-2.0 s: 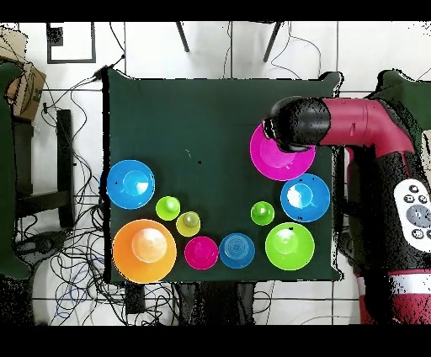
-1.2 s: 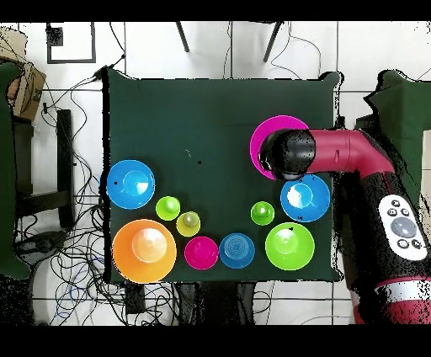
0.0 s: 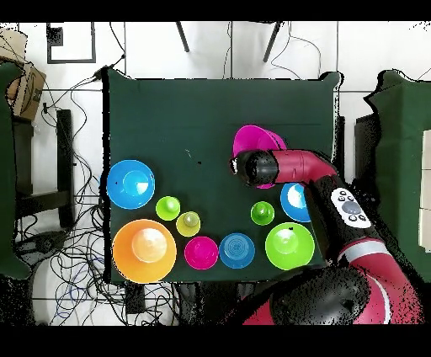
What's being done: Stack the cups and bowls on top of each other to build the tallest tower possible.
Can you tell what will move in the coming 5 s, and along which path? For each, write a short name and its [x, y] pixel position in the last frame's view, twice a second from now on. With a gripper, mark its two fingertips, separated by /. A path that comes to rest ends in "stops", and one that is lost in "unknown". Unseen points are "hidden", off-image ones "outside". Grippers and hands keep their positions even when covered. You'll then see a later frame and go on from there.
large magenta bowl: [261, 156] [261, 153] [270, 153] [282, 151] [282, 151] [282, 151] [281, 151] [279, 150] [281, 149] [281, 149] [270, 156]
gripper: [237, 161]/[249, 157] [236, 161]/[248, 158] [241, 155]/[252, 151] [246, 146]/[259, 142] [246, 147]/[258, 144] [247, 154]/[259, 151] [248, 163]/[260, 160] [250, 165]/[259, 163] [255, 159]/[258, 158] [255, 159]/[258, 158] [248, 165]/[248, 165]

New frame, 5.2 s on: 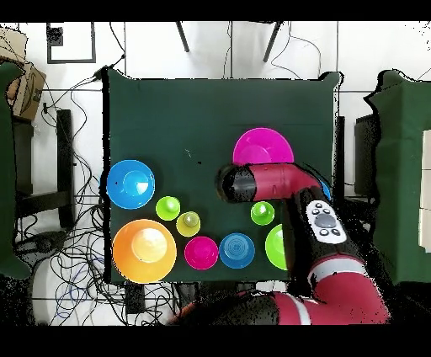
large magenta bowl: [263, 160] [251, 168] [250, 167] [247, 167] [232, 168] [222, 168] [226, 164] [229, 160] stops
gripper: [231, 176]/[231, 176] [225, 173]/[225, 173] [224, 170]/[224, 170] [218, 169]/[218, 169] [201, 170]/[201, 170] [196, 166]/[196, 166] [206, 148]/[206, 148] [208, 145]/[208, 145] [208, 146]/[208, 146] [207, 146]/[208, 146] [196, 150]/[208, 152]

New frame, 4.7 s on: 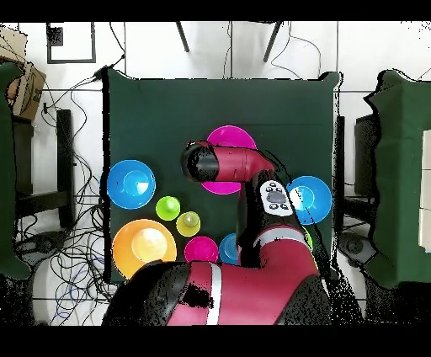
gripper: [206, 145]/[208, 146] [196, 149]/[208, 151] [196, 152]/[208, 154] [193, 166]/[206, 168] [195, 175]/[209, 177] [188, 188]/[202, 190] [205, 192]/[219, 195] [229, 193]/[242, 196] [239, 194]/[251, 198] stops

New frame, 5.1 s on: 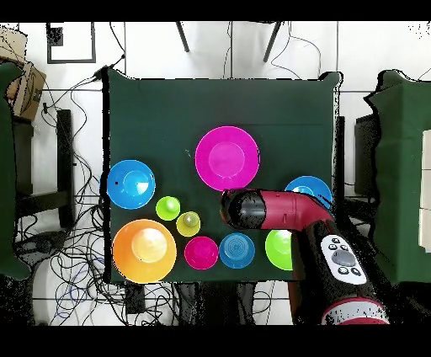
small green cup: hidden hidden hidden hidden hidden [263, 213] hidden hidden [264, 212] [266, 208] [256, 204]
gripper: [236, 196]/[249, 198] [239, 196]/[252, 199] [248, 200]/[261, 202] [252, 206]/[265, 208] [248, 213]/[260, 215] [245, 216]/[258, 217] [249, 216]/[254, 217] [253, 215]/[253, 215] [256, 211]/[256, 211] [259, 207]/[259, 207] [247, 202]/[247, 202]

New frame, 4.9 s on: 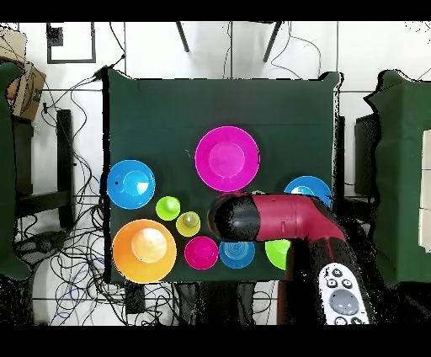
gripper: [248, 202]/[248, 202] [226, 200]/[226, 200] [220, 193]/[220, 193] [223, 184]/[223, 184] [222, 181]/[222, 181] [222, 178]/[222, 178] [221, 174]/[221, 174] [221, 169]/[221, 169] [221, 165]/[221, 165] stops

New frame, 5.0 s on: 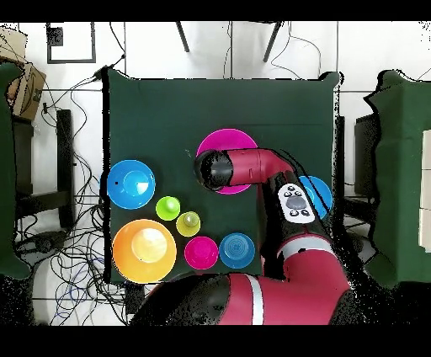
gripper: [220, 163]/[220, 163] [218, 162]/[223, 162] [211, 163]/[224, 164] [211, 161]/[224, 162] [212, 152]/[225, 152] [193, 157]/[206, 156] [163, 168]/[178, 169] [184, 175]/[199, 177] [191, 171]/[205, 173] [187, 184]/[201, 186] [182, 193]/[195, 195]

